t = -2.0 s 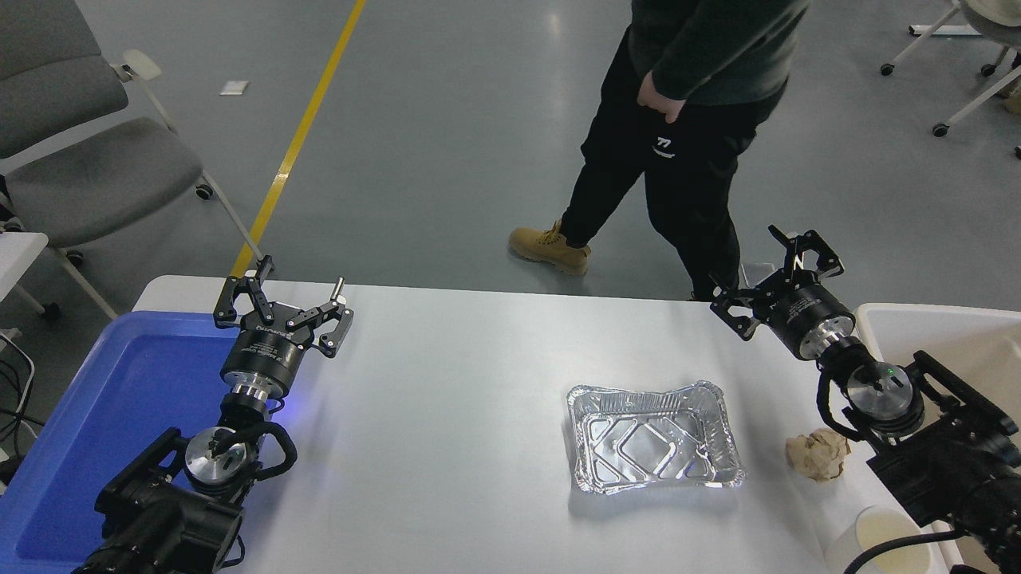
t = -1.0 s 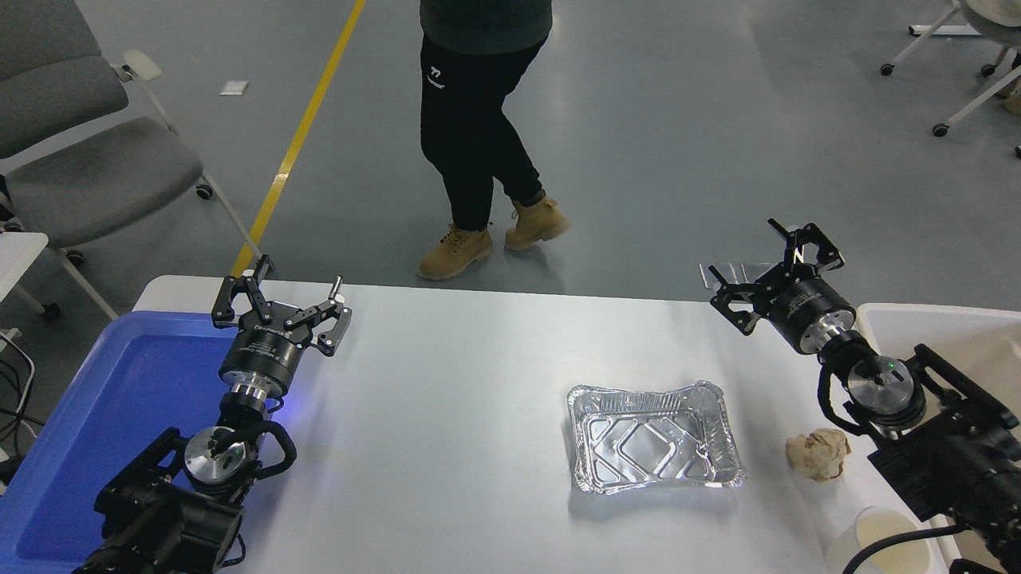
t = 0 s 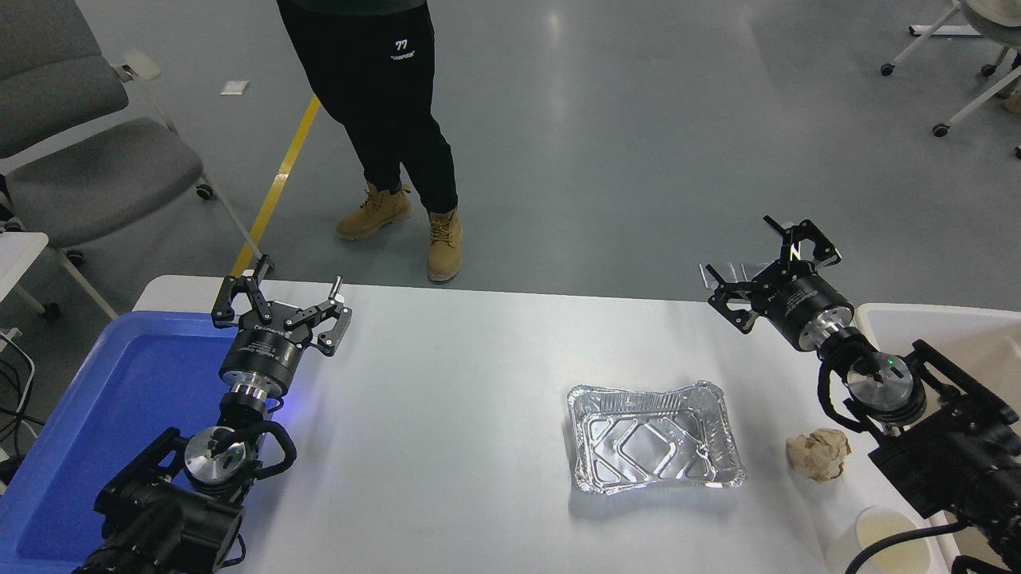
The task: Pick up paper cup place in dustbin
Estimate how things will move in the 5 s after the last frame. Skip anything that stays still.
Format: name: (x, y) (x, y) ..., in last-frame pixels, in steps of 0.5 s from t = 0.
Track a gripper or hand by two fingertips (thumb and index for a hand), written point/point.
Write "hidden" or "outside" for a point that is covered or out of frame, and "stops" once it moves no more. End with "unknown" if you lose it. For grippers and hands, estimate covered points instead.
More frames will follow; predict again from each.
right gripper: (707, 266)/(764, 217) (724, 239)/(778, 181) (739, 208)/(750, 143) (738, 211)/(701, 164) (747, 269)/(729, 251) (789, 323)/(774, 314) (852, 354)/(836, 344) (941, 425)/(927, 415) (946, 512)/(933, 501) (919, 516)/(909, 506) (898, 536)/(890, 523)

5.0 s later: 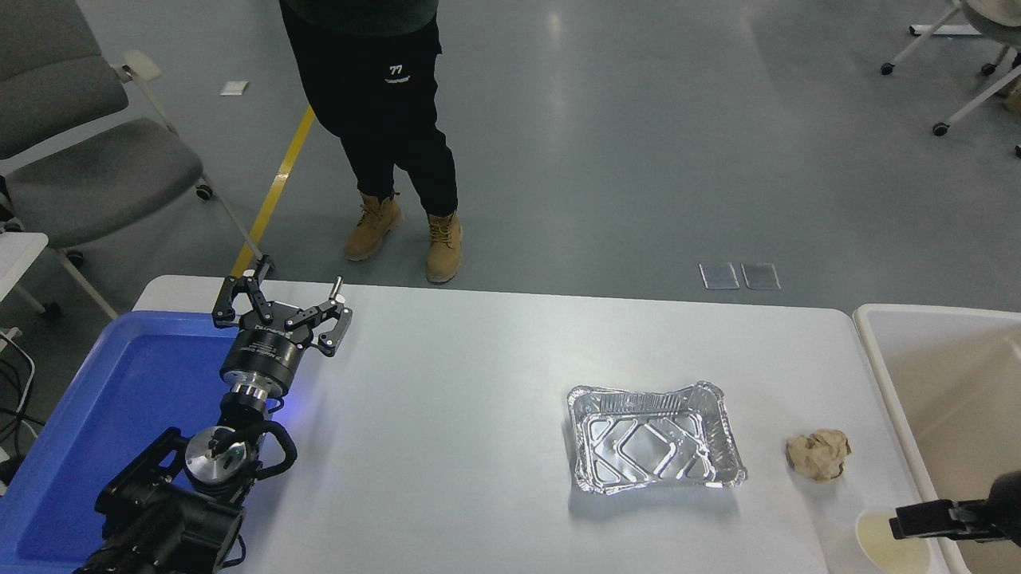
white paper cup: (879, 545) (879, 545) (879, 547) (885, 542) (919, 454) (949, 287) (1011, 161) hidden hidden (1010, 411) (976, 459)
right gripper: (898, 536)/(890, 523) (887, 556)/(881, 543) (898, 566)/(890, 551) (903, 554)/(896, 542) (932, 465)/(926, 454) (968, 298)/(962, 285) outside outside outside outside outside
seated person's hand: outside outside outside outside outside outside outside outside (954, 2)/(956, 8) (897, 2)/(900, 10) (845, 3)/(850, 11)

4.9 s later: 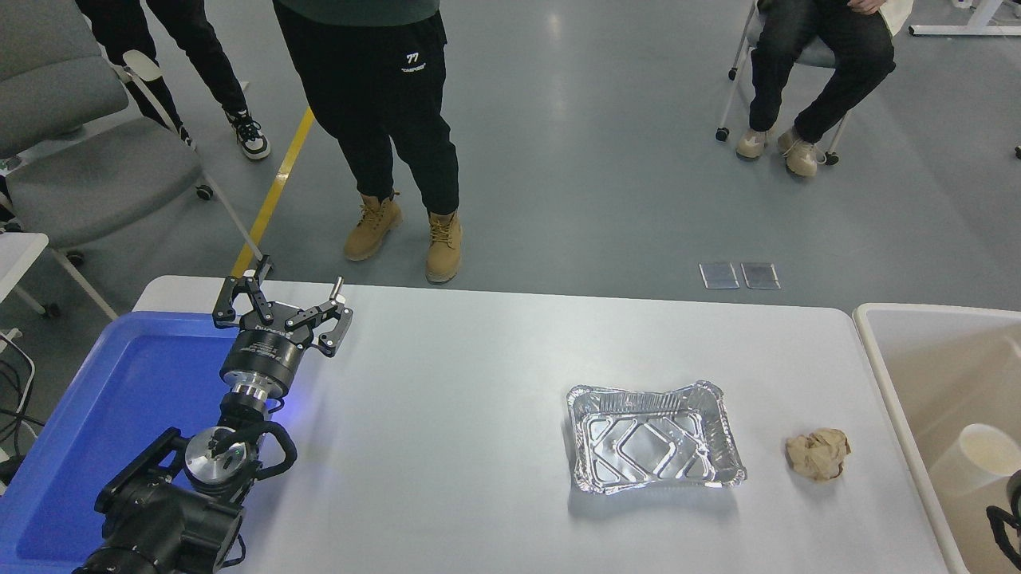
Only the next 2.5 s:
right gripper: outside outside outside (972, 81)/(959, 62) (830, 35)/(810, 8) (708, 68)/(694, 58)
seated person's hand: (850, 3)/(855, 11) (805, 2)/(809, 10) (788, 5)/(793, 14) stops

